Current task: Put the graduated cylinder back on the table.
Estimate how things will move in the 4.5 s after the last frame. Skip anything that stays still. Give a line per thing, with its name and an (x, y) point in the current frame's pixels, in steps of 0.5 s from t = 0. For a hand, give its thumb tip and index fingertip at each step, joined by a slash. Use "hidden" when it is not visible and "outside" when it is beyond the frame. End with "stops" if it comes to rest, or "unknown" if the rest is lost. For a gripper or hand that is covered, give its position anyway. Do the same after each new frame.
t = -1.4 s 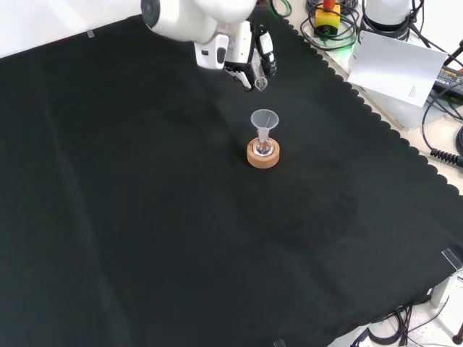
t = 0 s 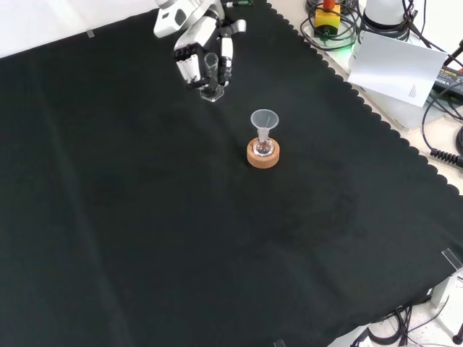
clear graduated cylinder: (211, 77) (194, 99) (179, 121) (168, 136) (166, 141) (167, 142) (168, 142) (167, 140) stops
white five-fingered robot hand: (223, 82)/(203, 84) (207, 104)/(185, 105) (190, 127)/(169, 126) (179, 142)/(156, 140) (177, 147)/(156, 145) (178, 149)/(155, 145) (179, 150)/(155, 146) (176, 139)/(146, 143) (174, 124)/(136, 132) (174, 111)/(129, 119)

